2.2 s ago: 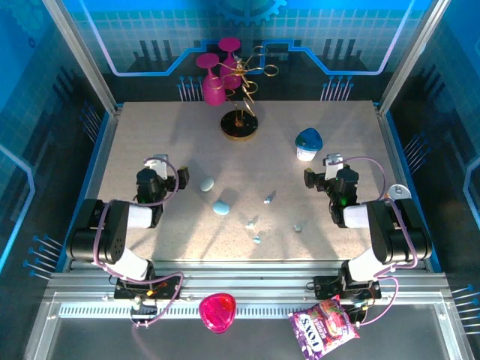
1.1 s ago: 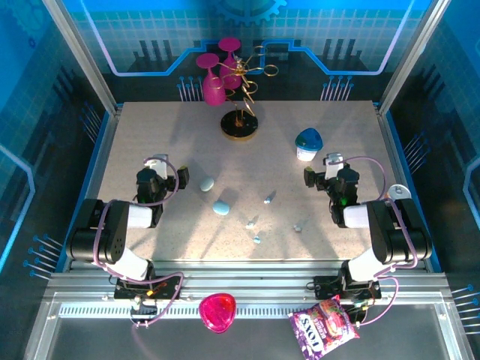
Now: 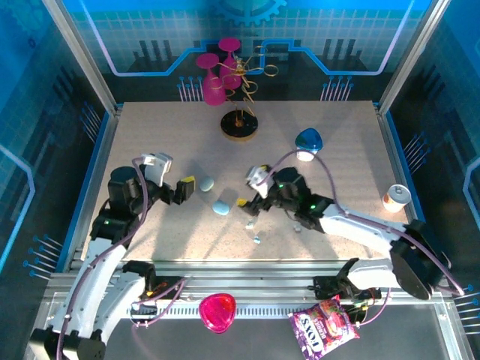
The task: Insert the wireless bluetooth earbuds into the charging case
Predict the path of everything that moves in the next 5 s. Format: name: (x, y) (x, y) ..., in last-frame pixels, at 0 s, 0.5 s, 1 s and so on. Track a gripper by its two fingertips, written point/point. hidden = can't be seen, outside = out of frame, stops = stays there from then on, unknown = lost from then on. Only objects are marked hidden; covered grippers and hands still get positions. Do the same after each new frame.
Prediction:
light blue charging case: (221, 208) (221, 208) (221, 208) (221, 208) (221, 207) (232, 187) (239, 182) (246, 177) stops
robot's left gripper: (167, 164)/(192, 177) (171, 178)/(194, 195) (174, 180)/(195, 197) (174, 181)/(195, 199) (174, 181)/(196, 199) (186, 181)/(204, 201) (224, 177)/(233, 203) (241, 172)/(242, 200) (247, 173)/(246, 193) (247, 177)/(246, 188) (247, 177)/(246, 189)
robot's right gripper: (240, 199)/(255, 174) (216, 223)/(224, 200) (216, 215)/(222, 198) (221, 215)/(225, 201) (222, 213)/(225, 203) (233, 195)/(237, 185) (256, 182)/(259, 171) (256, 184)/(257, 173) (250, 184)/(250, 173) stops

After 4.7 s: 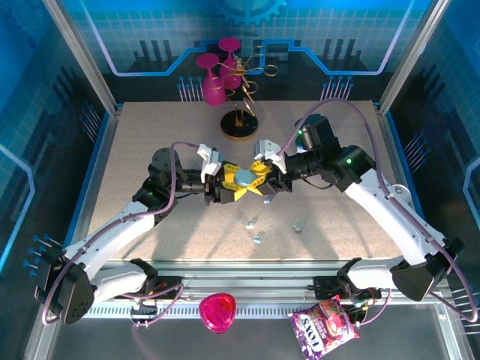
light blue charging case: (245, 178) (245, 178) (245, 178) (246, 178) (245, 178) (246, 178) (247, 177) (247, 175) (247, 171) (245, 165) (243, 157)
robot's left gripper: (247, 177)/(246, 189) (247, 177)/(246, 189) (247, 179)/(246, 188) (246, 179)/(246, 188) (246, 180)/(246, 189) (246, 179)/(246, 189) (247, 178)/(247, 187) (247, 177)/(247, 187) (247, 174)/(247, 184) (245, 163)/(247, 172) (243, 158)/(246, 167)
robot's right gripper: (250, 185)/(250, 175) (250, 185)/(250, 176) (250, 188)/(250, 174) (251, 186)/(252, 168) (254, 178)/(256, 156) (259, 172)/(269, 143) (260, 177)/(269, 149) (256, 168)/(267, 143) (263, 166)/(275, 143) (281, 160)/(301, 155) (271, 192)/(293, 190)

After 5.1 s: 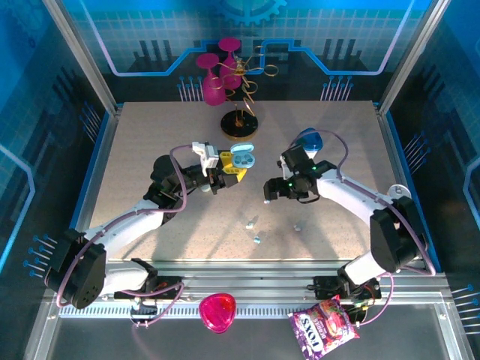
light blue earbud: (268, 200) (268, 200) (268, 200) (268, 200) (270, 200) (281, 195) (280, 201) (277, 205) (269, 207) (263, 209) (263, 207)
robot's right gripper: (269, 194)/(289, 193) (267, 199)/(279, 200) (267, 197)/(274, 199) (268, 199)/(273, 200) (269, 198)/(272, 199) (281, 189)/(285, 189) (278, 202)/(283, 201) (272, 203)/(279, 202) (264, 205)/(272, 205) (261, 203)/(268, 203) (264, 201)/(271, 201)

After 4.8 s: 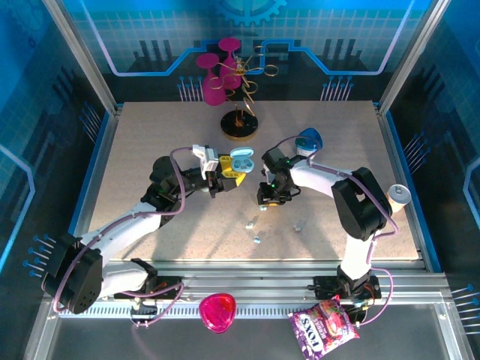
light blue earbud: (263, 208) (263, 207) (263, 207) (263, 207) (263, 207) (265, 205) (268, 194) (269, 184) (267, 177) (265, 170) (260, 167)
robot's left gripper: (242, 163)/(245, 172) (237, 163)/(240, 173) (236, 165)/(239, 175) (235, 165)/(238, 175) (235, 165)/(238, 175) (235, 165)/(238, 175) (235, 165)/(238, 175) (234, 164)/(237, 174) (229, 162)/(232, 171) (230, 166)/(232, 174) (236, 165)/(237, 173)
robot's right gripper: (262, 204)/(269, 204) (259, 198)/(266, 196) (255, 203)/(261, 200) (259, 207)/(263, 203) (260, 208)/(264, 204) (260, 208)/(264, 206) (264, 204)/(267, 202) (267, 179)/(268, 179) (263, 173)/(264, 174) (263, 165)/(263, 166) (263, 152)/(263, 153)

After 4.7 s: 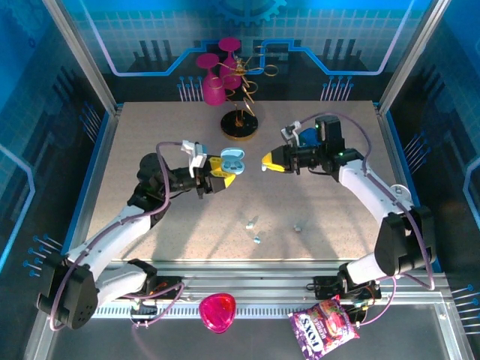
light blue earbud: (264, 167) (257, 166) (250, 165) (242, 164) stops
robot's right gripper: (264, 162)/(264, 163) (257, 153)/(257, 153) (245, 163)/(246, 162) (243, 160)/(244, 160) (242, 160)/(244, 160) (241, 160)/(243, 159) (240, 160)/(245, 158) (240, 159)/(250, 156) (242, 159)/(252, 155) (256, 169)/(269, 161) (264, 206)/(280, 203)

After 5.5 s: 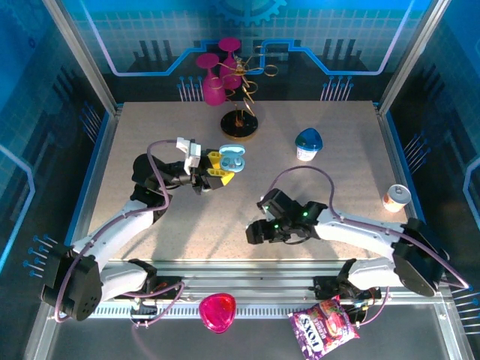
robot's right gripper: (250, 238)/(265, 236) (244, 247)/(258, 246) (246, 244)/(260, 244) (244, 233)/(257, 233) (245, 232)/(258, 233) (243, 233)/(255, 234) (245, 233)/(254, 234) (244, 233)/(252, 234) (244, 234)/(251, 235) (247, 235)/(250, 235) (254, 225)/(257, 225)

